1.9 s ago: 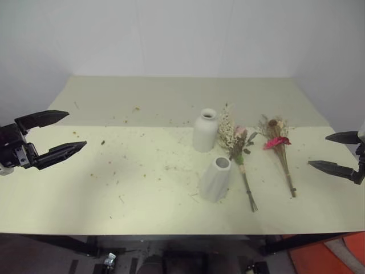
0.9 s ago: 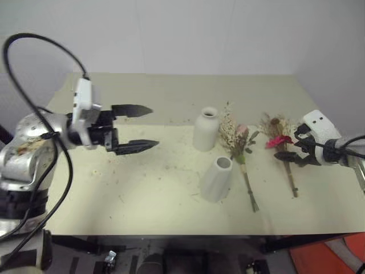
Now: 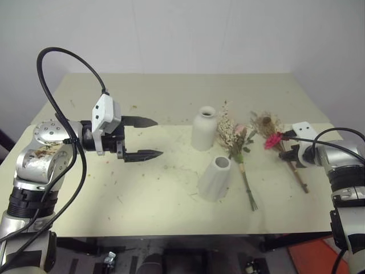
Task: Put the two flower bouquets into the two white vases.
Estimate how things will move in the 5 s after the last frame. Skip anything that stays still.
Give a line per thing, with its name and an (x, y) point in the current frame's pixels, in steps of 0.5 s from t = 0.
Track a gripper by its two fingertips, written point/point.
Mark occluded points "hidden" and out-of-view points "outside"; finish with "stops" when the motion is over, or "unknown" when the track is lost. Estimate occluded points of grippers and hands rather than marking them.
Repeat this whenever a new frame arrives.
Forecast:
bouquet with bright pink daisy: (277, 145) (297, 56) (266, 21) (239, 26) (223, 36) (219, 44) (215, 52) (218, 59) (230, 67) (216, 74) (212, 75)
left gripper: (158, 123)/(163, 152) (149, 117)/(157, 145) (139, 114)/(149, 141) (132, 118)/(144, 144) (128, 117)/(141, 143) (127, 117)/(140, 144) (126, 117)/(139, 144) (125, 118)/(139, 145) (124, 117)/(138, 144) (122, 117)/(136, 144) (126, 121)/(138, 148)
right gripper: (282, 154)/(279, 155) (287, 96)/(283, 98) (254, 35)/(250, 34) (227, 44)/(223, 44) (213, 57)/(209, 57) (210, 68)/(207, 68) (208, 80)/(205, 80) (206, 87)/(201, 88) (206, 90)/(197, 94) (214, 98)/(203, 113) (241, 104)/(228, 121)

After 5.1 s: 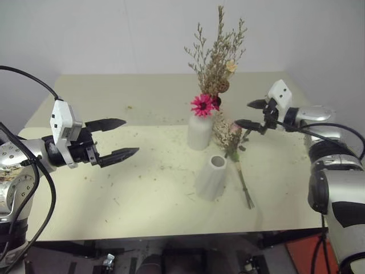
bouquet with pale roses and white sprigs: (235, 148) (235, 148) (235, 148) (236, 148) (244, 136) (338, 46) (317, 30) (283, 54) (275, 62) (263, 73) (253, 86)
left gripper: (127, 122)/(139, 148) (150, 132)/(159, 158) (151, 138)/(159, 164) (150, 142)/(159, 168) (148, 140)/(157, 167) (148, 133)/(157, 160) (139, 141)/(145, 171) (137, 144)/(143, 175) (134, 143)/(140, 173) (132, 141)/(139, 172) (131, 140)/(139, 170)
right gripper: (247, 105)/(234, 122) (276, 141)/(261, 155) (256, 157)/(247, 166) (237, 171)/(233, 174) (250, 156)/(248, 158) (314, 71)/(310, 71) (281, 54)/(277, 54) (242, 95)/(238, 96) (232, 107)/(228, 108) (224, 118)/(220, 120) (223, 129)/(218, 135)

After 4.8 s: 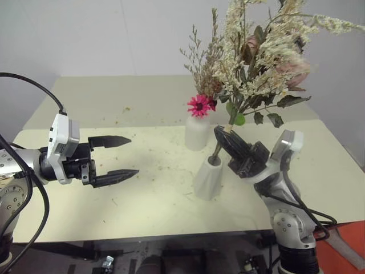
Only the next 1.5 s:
bouquet with pale roses and white sprigs: (257, 80) (248, 95) (240, 109) (234, 121)
right gripper: (218, 126)/(214, 128) (230, 135)/(222, 144) (241, 143)/(230, 160) (264, 152)/(250, 176)

